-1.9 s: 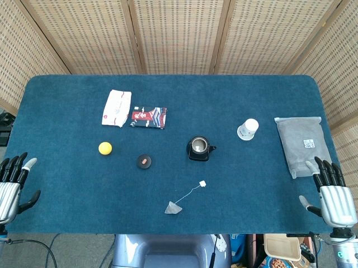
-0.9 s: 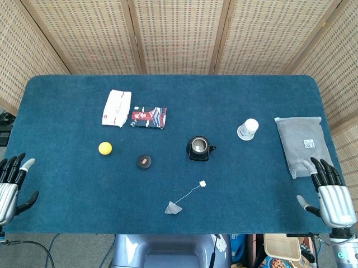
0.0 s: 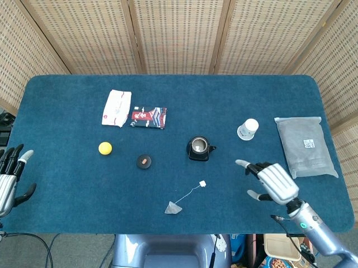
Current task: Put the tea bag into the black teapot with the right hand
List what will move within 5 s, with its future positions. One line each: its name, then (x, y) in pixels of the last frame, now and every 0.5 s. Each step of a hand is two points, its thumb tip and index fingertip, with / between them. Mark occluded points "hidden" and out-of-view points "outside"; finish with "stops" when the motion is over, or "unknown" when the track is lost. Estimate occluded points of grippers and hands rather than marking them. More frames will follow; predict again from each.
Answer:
right robot hand: (248, 192)/(236, 161) (227, 191)/(217, 175) (219, 189)/(214, 180) (213, 189)/(209, 182) (214, 186)/(210, 179) (212, 185)/(208, 179) (209, 188)/(205, 182) (208, 189)/(203, 183) (206, 188)/(203, 182) (204, 186)/(202, 181) (203, 185)/(202, 181)

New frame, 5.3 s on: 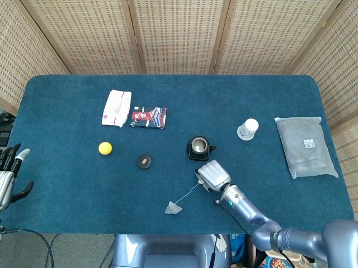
pyramid tea bag with string and tag: (175, 207) (175, 207) (175, 207) (176, 205) (191, 190) (198, 176) (203, 164) (210, 155) (196, 147) (198, 150) (200, 146)
left robot hand: (32, 182)/(29, 150) (31, 183)/(27, 150) (32, 183)/(28, 150) (33, 183)/(30, 151) (36, 185)/(34, 152) stops
right robot hand: (202, 184)/(201, 181) (201, 182)/(200, 180) (201, 182)/(200, 180) (203, 179)/(201, 177) (210, 164)/(208, 162) (213, 152)/(211, 151) (214, 142)/(212, 141) (213, 135)/(212, 133) (210, 132)/(208, 130) (208, 132)/(206, 130) (209, 127)/(207, 126)

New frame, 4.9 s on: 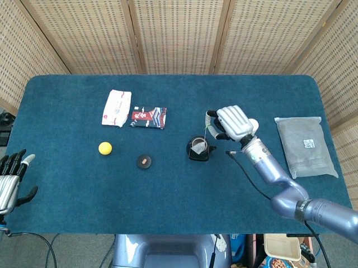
right robot hand: (209, 127)/(207, 125) (208, 131)/(207, 130) (208, 140)/(207, 138) (218, 146)/(215, 143) (223, 152)/(215, 141) (217, 152)/(206, 139) (208, 153)/(197, 144) (205, 153)/(196, 146) (207, 154)/(199, 146) stops

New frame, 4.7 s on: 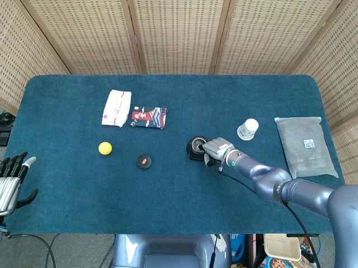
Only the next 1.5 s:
right robot hand: (206, 155)/(199, 147) (207, 152)/(199, 144) (218, 149)/(211, 134) (241, 154)/(236, 131)

